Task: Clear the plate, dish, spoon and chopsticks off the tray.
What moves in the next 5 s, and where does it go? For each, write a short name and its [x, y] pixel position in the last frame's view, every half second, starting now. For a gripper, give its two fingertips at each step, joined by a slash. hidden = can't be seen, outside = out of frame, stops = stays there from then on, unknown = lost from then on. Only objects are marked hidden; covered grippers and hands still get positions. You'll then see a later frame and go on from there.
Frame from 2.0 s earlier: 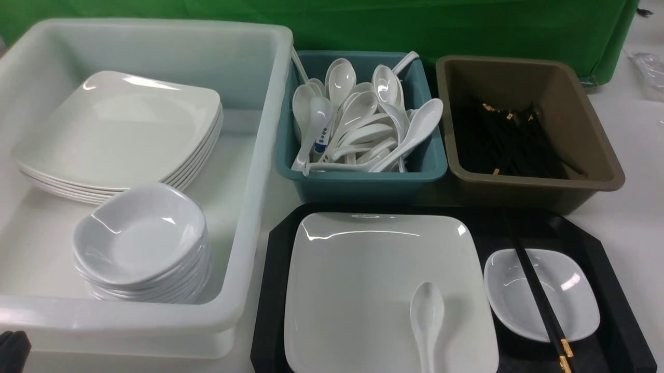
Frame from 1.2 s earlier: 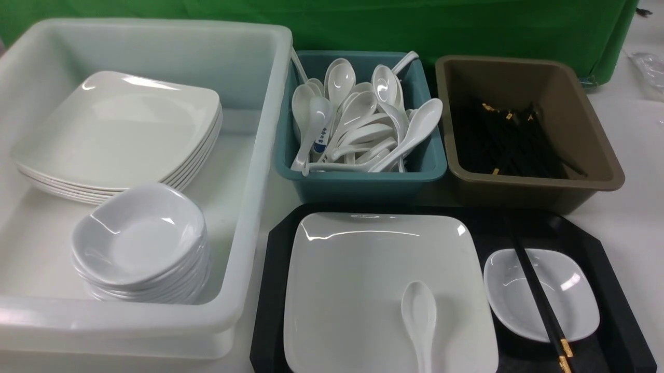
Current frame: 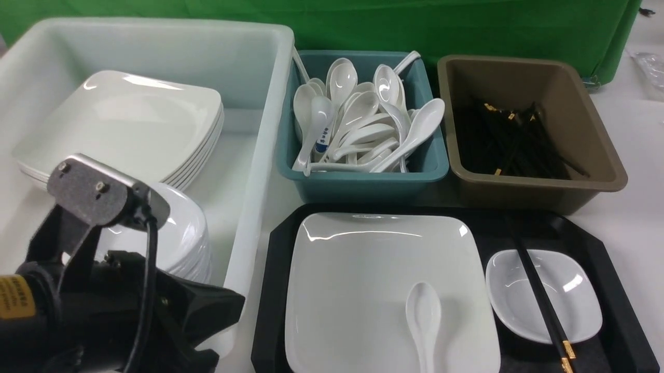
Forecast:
black chopsticks with gold bands: [541, 298] [541, 298] [548, 296] [558, 293] [564, 271] [543, 70] [515, 139] stops
small white dish: [543, 295] [543, 295] [543, 295] [543, 295] [543, 295] [543, 295] [543, 295] [543, 295] [544, 294] [537, 274] [438, 209]
robot's left gripper: [229, 306]/[231, 307] [242, 291]/[243, 292] [246, 287]/[247, 289] [246, 287]/[247, 289] [244, 271]/[246, 273] [240, 235]/[242, 236] [238, 226]/[239, 227] [242, 235]/[243, 236] [243, 236]/[244, 237] [232, 242]/[233, 243] [65, 271]/[67, 273]
robot's right gripper: outside [615, 276]/[638, 276] [532, 279]/[567, 273] [521, 286]/[551, 282] [540, 248]/[549, 245] [529, 41]/[540, 42] [536, 74]/[555, 71] [525, 309]/[544, 276] [504, 330]/[517, 293] [511, 312]/[517, 297] [359, 179]/[361, 172]

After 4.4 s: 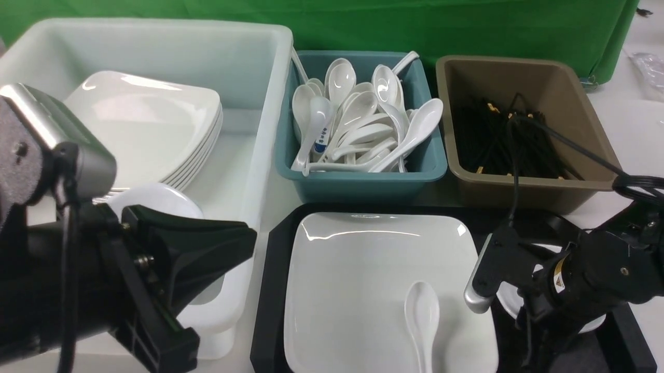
small white dish: [550, 290] [488, 207] [242, 216] [140, 227] [136, 232] stops
white soup spoon: [423, 325] [423, 325] [423, 325] [423, 325] [423, 325] [423, 325] [423, 325] [423, 325] [426, 327] [375, 186] [338, 99]
robot's left gripper: [240, 238]/[241, 240] [130, 266]/[132, 268] outside outside outside [164, 327]/[166, 329] outside [411, 358]/outside [420, 345]/[441, 359] [433, 186]/[439, 189] [336, 43]/[353, 47]
robot's right gripper: [507, 316]/[514, 298] [436, 214]/[439, 208] [109, 194]/[110, 187] [101, 238]/[102, 212] [203, 191]/[208, 156] [496, 177]/[500, 171] outside outside outside outside outside

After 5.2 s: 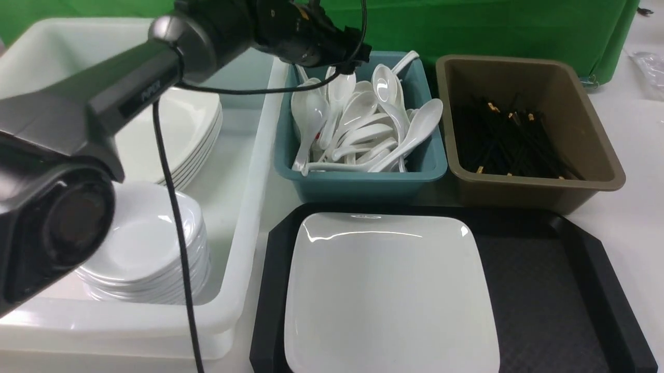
large white square plate: [390, 298] [390, 298] [391, 298] [393, 297] [394, 296] [393, 293] [395, 291] [409, 298] [420, 290] [379, 173] [239, 60]
robot's left gripper: [324, 47]/[362, 56] [375, 192]/[375, 193] [313, 366]/outside [323, 331]/outside [319, 330]/outside [316, 337]/[310, 371] [336, 358]/outside [352, 350]/[352, 353] [366, 322]/[366, 327] [350, 197]/[351, 203] [179, 56]/[181, 60]

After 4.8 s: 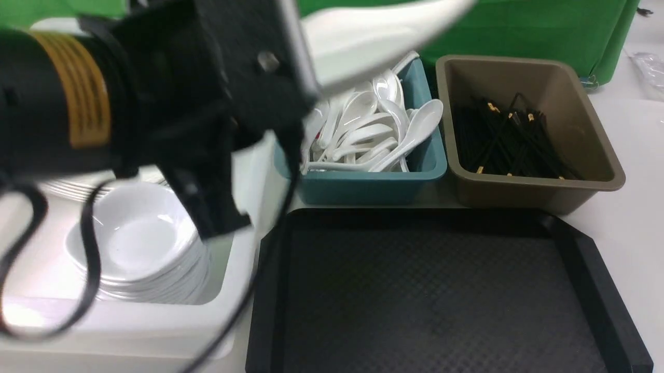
large white square plate: [316, 52] [122, 73] [119, 95] [116, 117] [114, 130] stops
robot's left gripper: [260, 80]/[262, 84] [120, 81]/[121, 84] [125, 135]/[125, 137] [133, 130]/[142, 155] [122, 105]/[157, 148] [53, 45]/[55, 46] [55, 183]/[57, 184] [61, 193]/[63, 194] [64, 197]/[66, 198] [68, 203]/[70, 204] [68, 203]/[70, 204]

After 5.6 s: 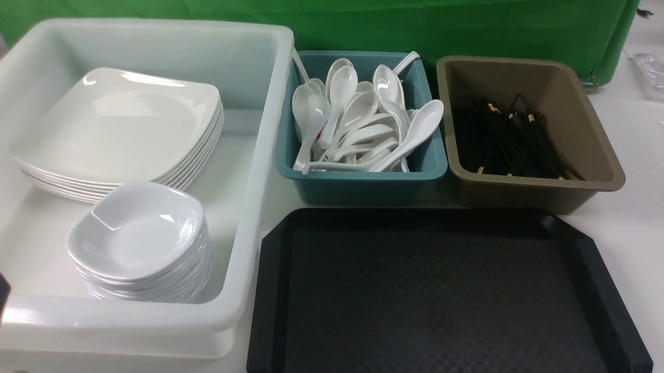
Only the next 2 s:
robot's left gripper: outside [14, 344]/[16, 344] [13, 344]/[15, 344] outside outside

